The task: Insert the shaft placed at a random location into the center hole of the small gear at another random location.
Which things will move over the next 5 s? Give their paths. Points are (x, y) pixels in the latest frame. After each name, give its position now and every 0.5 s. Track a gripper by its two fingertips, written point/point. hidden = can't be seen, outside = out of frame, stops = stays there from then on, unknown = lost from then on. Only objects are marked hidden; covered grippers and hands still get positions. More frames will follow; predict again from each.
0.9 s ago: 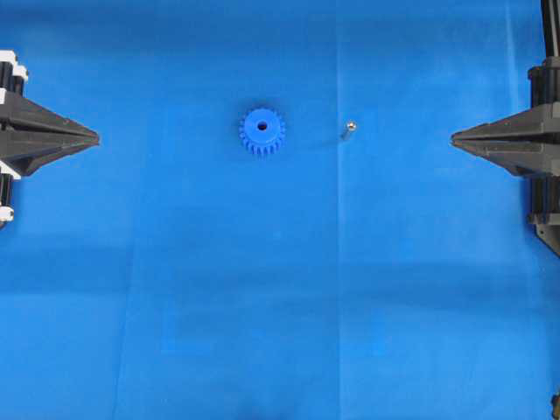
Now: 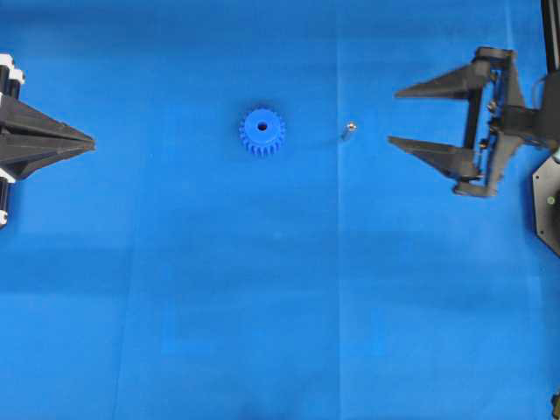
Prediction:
small metal shaft: (349, 130) (349, 130) (349, 130) (349, 130) (350, 129) (357, 120) (350, 118) (300, 116) (260, 115) (257, 119) (256, 121)
robot's right gripper: (381, 133)/(389, 78) (343, 130)/(355, 86) (333, 134)/(347, 95) (336, 127)/(343, 107) (338, 123)/(340, 118) (347, 111)/(349, 105) (347, 110)/(348, 105) (286, 105)/(288, 100) (240, 102)/(242, 97) (242, 111)/(244, 105) (242, 113)/(243, 107)

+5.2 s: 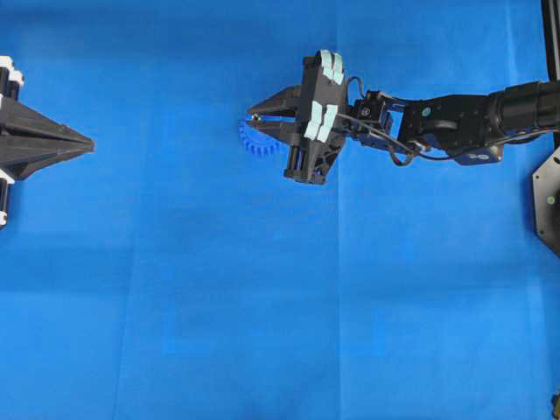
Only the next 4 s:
small metal shaft: (256, 121) (259, 107) (259, 112) (259, 115) (260, 111) (261, 109) (261, 115) (261, 121) (261, 125)
robot's right gripper: (242, 111)/(243, 106) (242, 94)/(244, 89) (243, 102)/(244, 96) (243, 104)/(245, 99) (243, 99)/(245, 93) (244, 104)/(245, 98) (245, 110)/(246, 105) (245, 118)/(247, 113) (242, 131)/(254, 98)

